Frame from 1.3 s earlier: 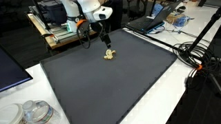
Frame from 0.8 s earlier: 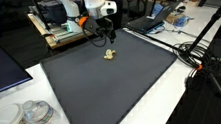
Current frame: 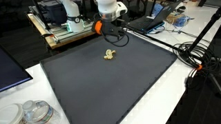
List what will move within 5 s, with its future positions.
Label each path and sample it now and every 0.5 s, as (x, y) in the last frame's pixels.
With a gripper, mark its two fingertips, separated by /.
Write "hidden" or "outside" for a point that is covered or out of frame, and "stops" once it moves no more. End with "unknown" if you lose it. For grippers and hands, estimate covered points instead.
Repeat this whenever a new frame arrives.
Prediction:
gripper: (117, 39)/(105, 37) (119, 40)/(107, 39) (119, 44)/(106, 43) (118, 46)/(106, 46) (118, 48)/(106, 48) (120, 49)/(107, 49) (122, 49)/(110, 47) (121, 48)/(111, 42) (119, 44)/(111, 37) (117, 40)/(114, 32) (116, 34)/(117, 26)

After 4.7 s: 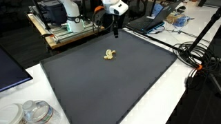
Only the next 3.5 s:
gripper: (116, 37)/(115, 29) (114, 34)/(117, 26) (104, 37)/(112, 32) (98, 33)/(108, 31) (99, 28)/(109, 26) stops

